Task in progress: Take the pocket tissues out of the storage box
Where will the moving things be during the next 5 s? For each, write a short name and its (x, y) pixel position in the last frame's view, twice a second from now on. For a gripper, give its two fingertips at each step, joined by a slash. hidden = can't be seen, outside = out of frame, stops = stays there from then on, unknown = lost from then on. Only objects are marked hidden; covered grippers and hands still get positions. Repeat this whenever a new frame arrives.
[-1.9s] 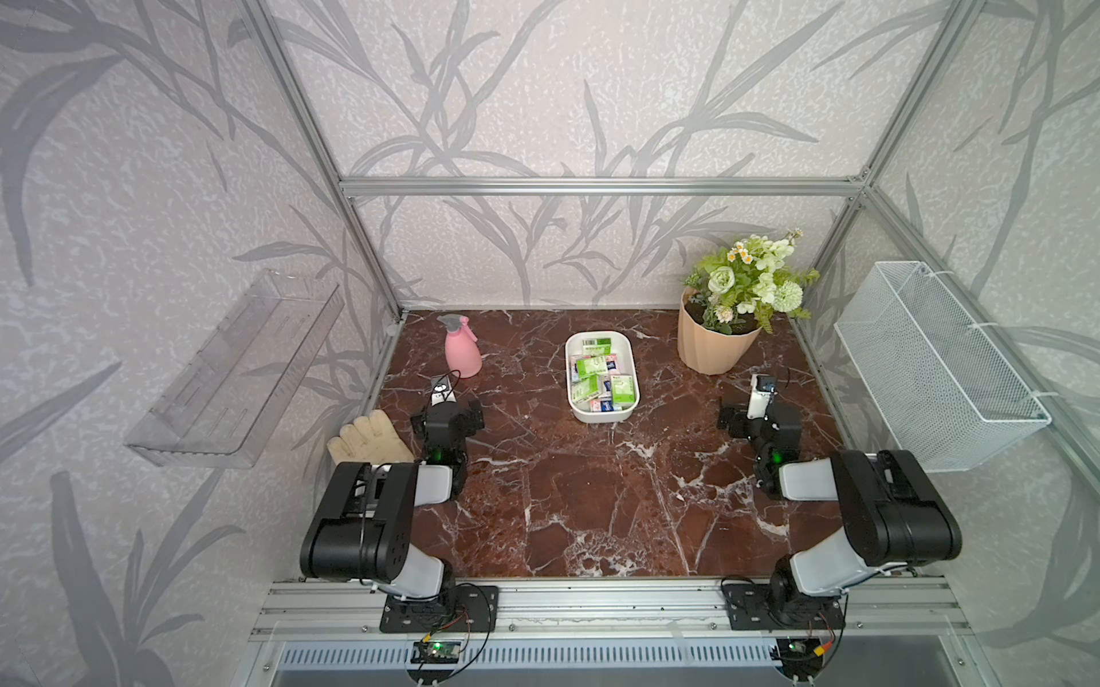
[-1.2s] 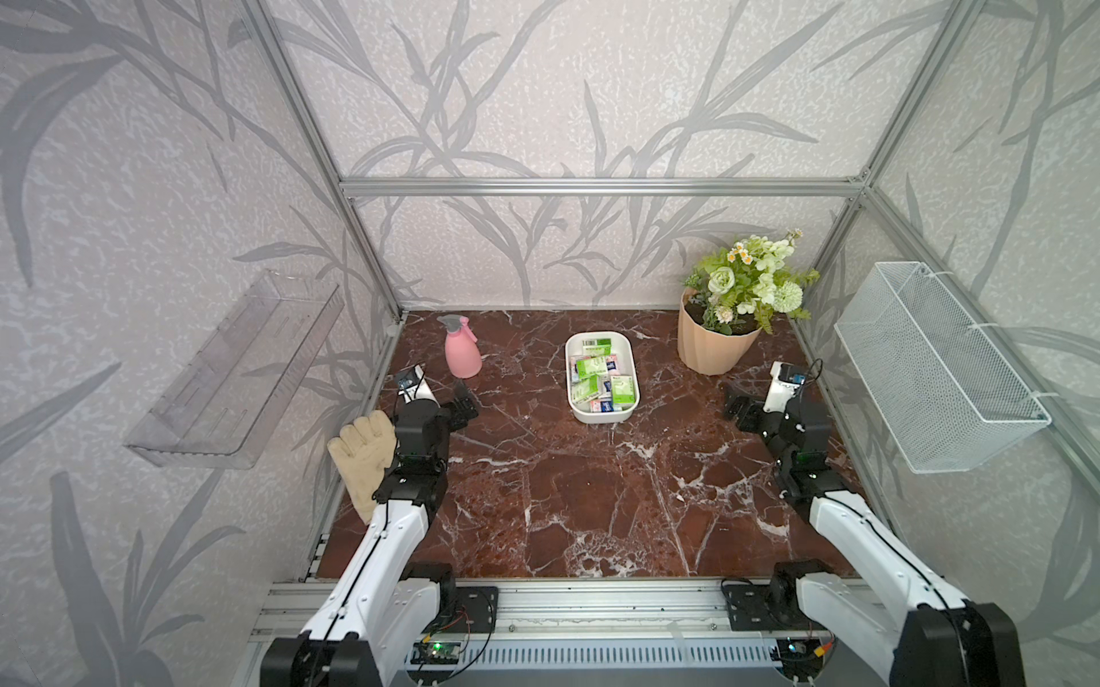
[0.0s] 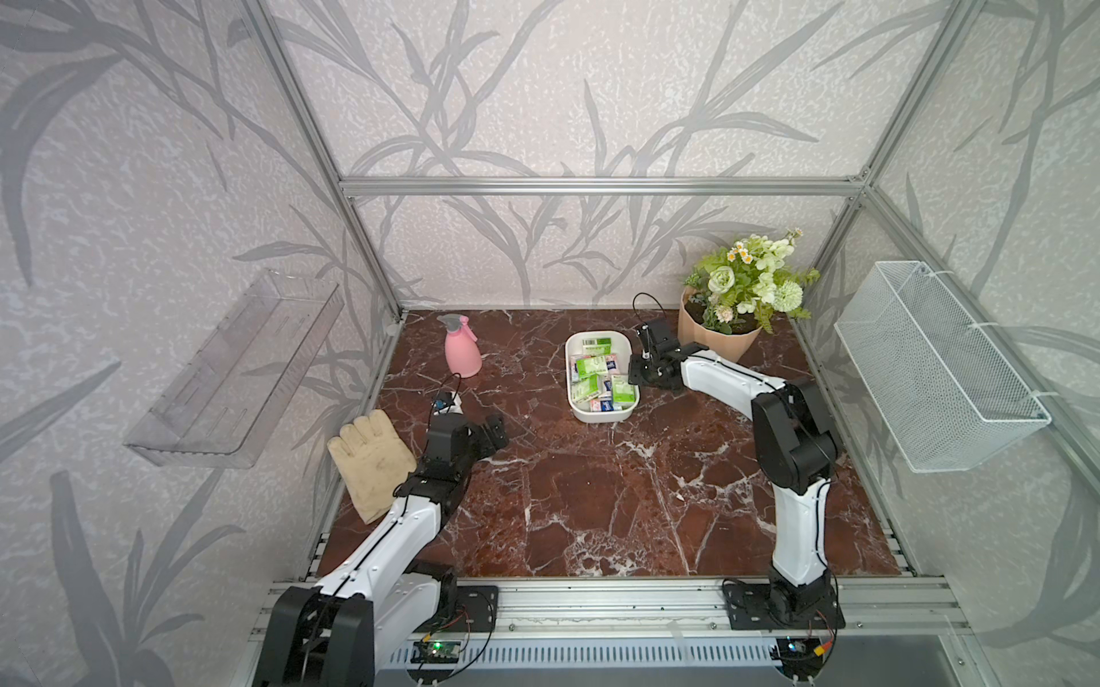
white storage box: (602, 376) (603, 374) (605, 398) (596, 411) (595, 414) (595, 414) (595, 411) (596, 401) stops
green tissue pack: (584, 392) (588, 388) (595, 419) (592, 429) (591, 431) (591, 431) (594, 426) (604, 414) stops
green tissue pack: (591, 366) (593, 364) (591, 392) (581, 407) stops
green tissue pack: (596, 345) (598, 345) (584, 371) (570, 387) (567, 390) (566, 390) (564, 390) (556, 393) stops
green tissue pack: (622, 390) (626, 388) (632, 407) (627, 414) (626, 416) (625, 414) (624, 407) (622, 387) (621, 385) (621, 385) hidden
pink tissue pack: (602, 405) (605, 404) (621, 429) (616, 439) (615, 441) (615, 441) (617, 436) (626, 414) stops
pink tissue pack: (602, 386) (605, 385) (610, 409) (604, 419) (603, 421) (603, 420) (604, 416) (605, 402) (605, 400) (605, 400) hidden
pink tissue pack: (608, 364) (610, 362) (605, 385) (592, 398) (589, 400) (589, 400) (587, 399) stops
pink tissue pack: (579, 373) (581, 371) (583, 402) (574, 416) (572, 419) (572, 419) (573, 418) stops
robot's left gripper: (463, 434)/(501, 418) (463, 434)/(501, 420) (467, 420)/(508, 411) (487, 412)/(525, 405) (506, 400)/(543, 395) (530, 375)/(560, 372) (543, 382)/(570, 378) (544, 405)/(572, 401) (526, 398)/(561, 395) (484, 415)/(526, 410) (470, 425)/(513, 418)
robot's right gripper: (630, 373)/(649, 375) (632, 370)/(636, 371) (630, 384)/(634, 383) (610, 396)/(623, 388) (630, 407)/(654, 402) (625, 435)/(646, 443) (623, 427)/(640, 437) (628, 390)/(645, 400) (638, 390)/(661, 397) (609, 384)/(637, 382) (597, 414)/(625, 412)

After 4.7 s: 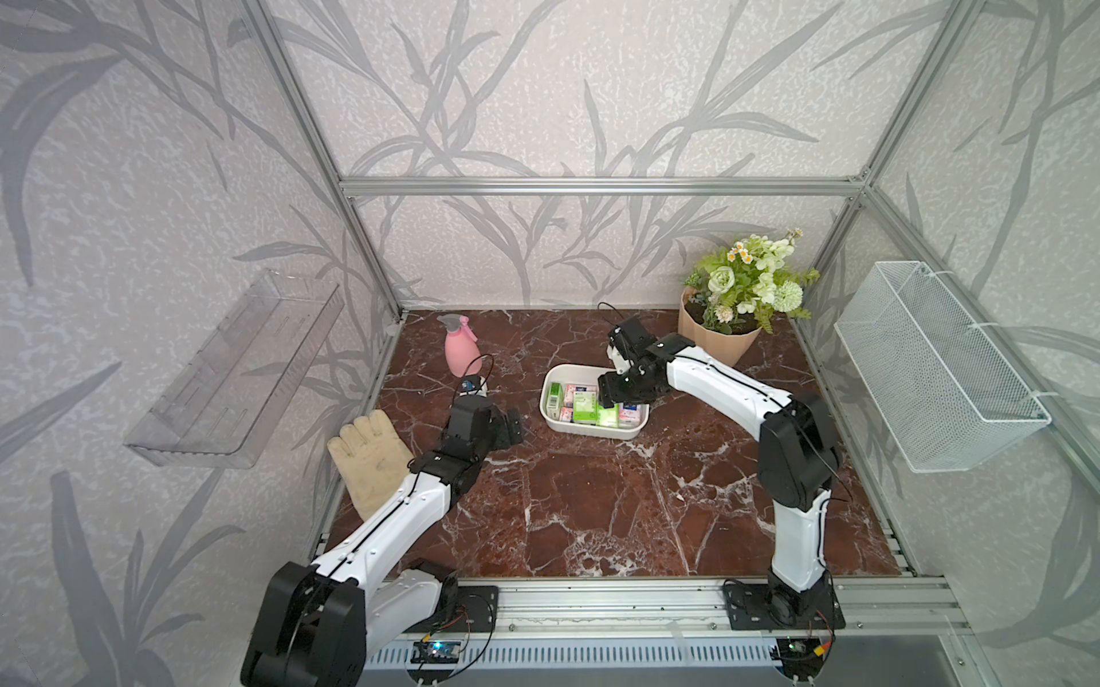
green tissue pack: (607, 414) (606, 414) (606, 413) (621, 413) (674, 423) (681, 458) (673, 461) stops
robot's right gripper: (599, 402)/(627, 399) (596, 415)/(623, 413) (596, 413)/(611, 412) (610, 401)/(622, 401) (678, 420)/(691, 422) (673, 458)/(686, 459) (662, 459)/(681, 461) (659, 429)/(689, 430) (591, 402)/(626, 403) (568, 398)/(606, 398) (562, 406)/(597, 404)

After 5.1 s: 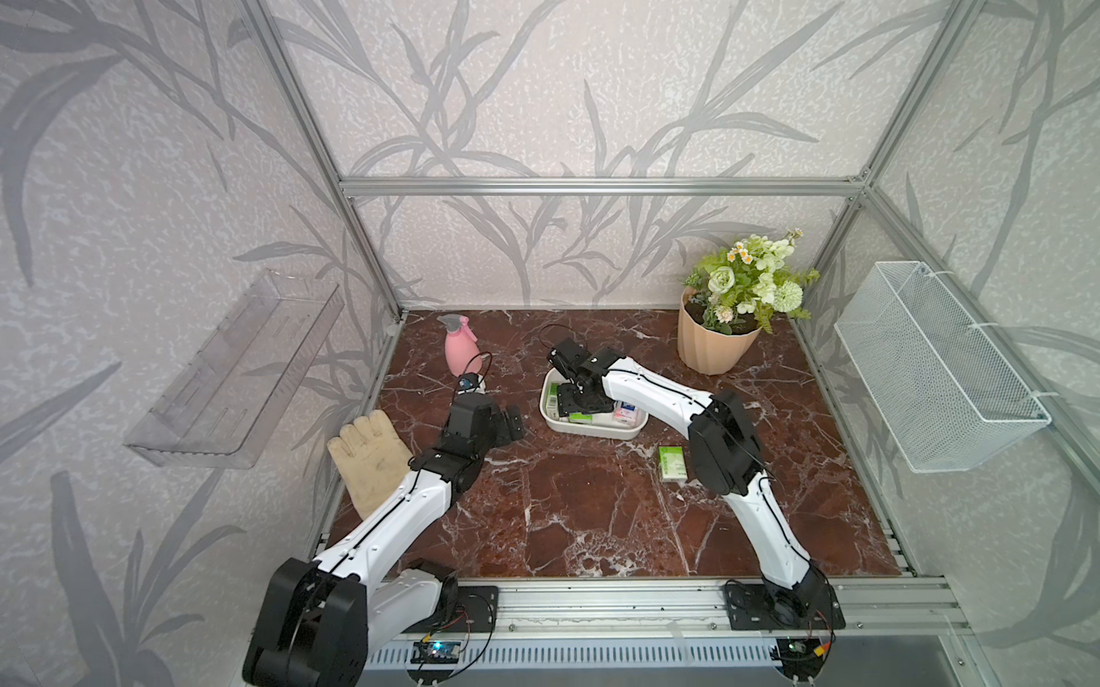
green tissue pack: (581, 404) (583, 402) (584, 393) (606, 436) (621, 465) stops
robot's left gripper: (475, 420)/(517, 411) (478, 420)/(520, 412) (479, 420)/(520, 412) (478, 422)/(520, 412) (482, 425)/(523, 416) (483, 425)/(523, 416) (483, 425)/(524, 416) (488, 406)/(529, 397) (510, 393)/(547, 384) (534, 387)/(570, 385) (546, 389)/(574, 390)
robot's right gripper: (565, 408)/(596, 405) (573, 408)/(594, 406) (575, 393)/(597, 392) (603, 428)/(627, 428) (613, 464)/(638, 466) (613, 463)/(637, 466) (610, 464)/(641, 467) (612, 447)/(652, 450) (652, 428)/(698, 433) (677, 424)/(722, 435) (680, 421)/(725, 432)

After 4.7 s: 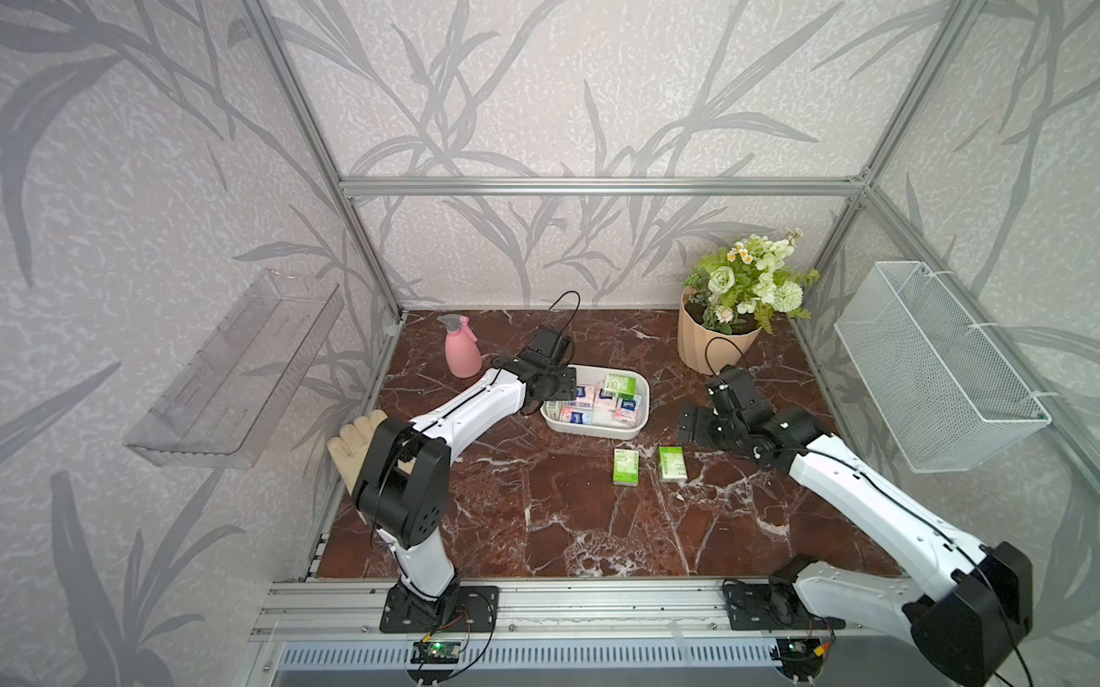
green tissue pack: (553, 398) (553, 398) hidden hidden hidden hidden hidden (567, 457) (574, 461) stops
robot's left gripper: (541, 386)/(571, 386) (547, 391)/(575, 392) (546, 398)/(570, 400) (553, 403)/(563, 403) (553, 384)/(562, 384) (542, 380)/(551, 381) (554, 441)/(562, 440) (566, 460)/(572, 457) (574, 464)/(581, 461) (557, 471)/(578, 462) (530, 441)/(561, 430)
robot's right gripper: (679, 423)/(724, 433) (681, 420)/(726, 432) (680, 420)/(725, 432) (678, 420)/(722, 432) (680, 418)/(725, 429) (681, 414)/(725, 425) (672, 411)/(715, 420) (665, 412)/(706, 420) (663, 413)/(704, 421) (664, 416)/(705, 420) (644, 406)/(686, 399)

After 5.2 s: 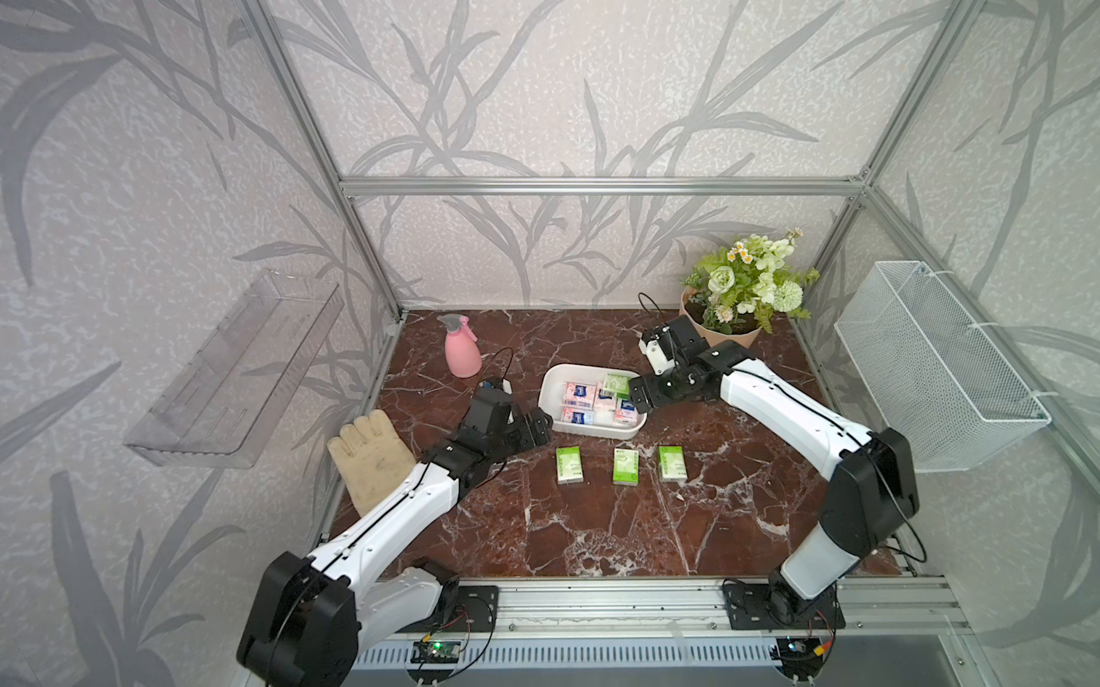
green tissue pack: (619, 385) (619, 385) (620, 385) (623, 391) (624, 397) (622, 397) (623, 400) (622, 406) (603, 412) (564, 438) (526, 464)
robot's left gripper: (515, 433)/(551, 421) (488, 434)/(528, 420) (483, 437)/(524, 423) (482, 439)/(523, 424) (482, 439)/(522, 424) (483, 441)/(524, 426) (483, 441)/(524, 426) (479, 430)/(520, 416) (455, 421)/(495, 401) (447, 428)/(483, 404) (454, 430)/(489, 407)
robot's right gripper: (631, 400)/(670, 388) (604, 389)/(637, 372) (597, 390)/(627, 372) (597, 398)/(625, 379) (600, 405)/(628, 386) (597, 401)/(625, 380) (598, 403)/(619, 388) (606, 401)/(624, 391) (578, 403)/(600, 402) (520, 442)/(543, 444) (510, 449)/(533, 452)

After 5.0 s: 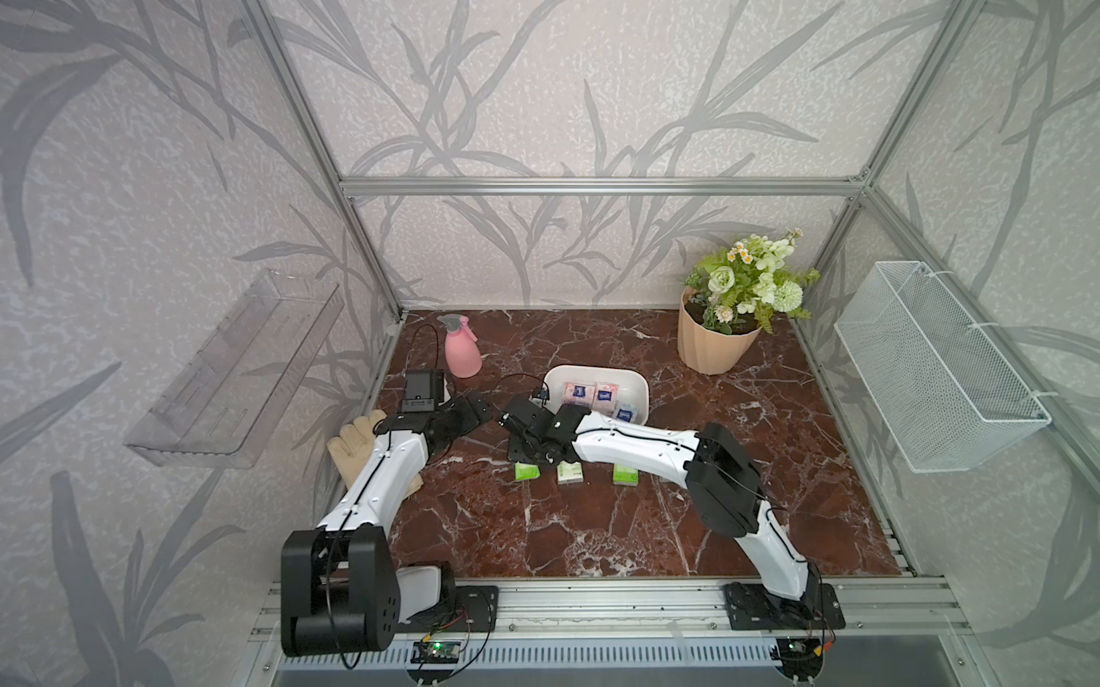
robot's left gripper: (454, 430)/(489, 407) (456, 430)/(491, 407) (456, 431)/(491, 409) (462, 420)/(497, 400) (485, 401)/(521, 391) (525, 361)/(558, 381) (553, 361)/(572, 395) (569, 370)/(578, 402) (577, 375)/(584, 406) stops
robot's right gripper: (510, 449)/(533, 452) (509, 452)/(534, 456) (510, 451)/(542, 457) (521, 434)/(560, 435) (580, 420)/(624, 415) (665, 405)/(711, 408) (692, 402)/(735, 410) stops

